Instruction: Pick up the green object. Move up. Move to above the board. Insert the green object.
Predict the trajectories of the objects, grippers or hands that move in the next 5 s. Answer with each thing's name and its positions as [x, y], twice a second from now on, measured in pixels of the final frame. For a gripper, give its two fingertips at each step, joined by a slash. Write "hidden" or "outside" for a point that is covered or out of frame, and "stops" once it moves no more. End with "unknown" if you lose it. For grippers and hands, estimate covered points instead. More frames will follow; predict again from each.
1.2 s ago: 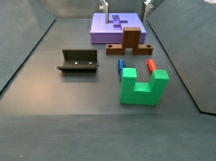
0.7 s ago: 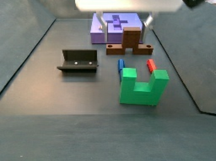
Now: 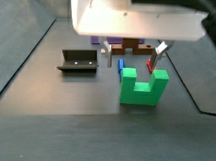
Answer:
green U-shaped block: [142, 88] [142, 88] [142, 88] [142, 88] [141, 87] [136, 87] [137, 87] [136, 82] [139, 68] hidden hidden
gripper: [109, 62]/[149, 65] [104, 70]/[141, 73] [103, 73]/[138, 76] [105, 78]/[139, 82] [105, 78]/[138, 81] [112, 78]/[127, 80] [113, 79]/[128, 80] [112, 79]/[128, 79] [112, 63]/[129, 64] [111, 11]/[134, 11] outside

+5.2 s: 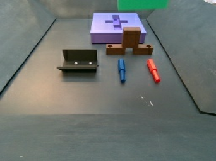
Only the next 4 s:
green U-shaped block: hidden hidden hidden hidden [116, 1] [117, 4] [117, 8] [118, 11] [117, 12]
gripper: outside outside outside outside outside outside [104, 1]/[112, 1] [105, 4]/[113, 4] [104, 7]/[112, 6]

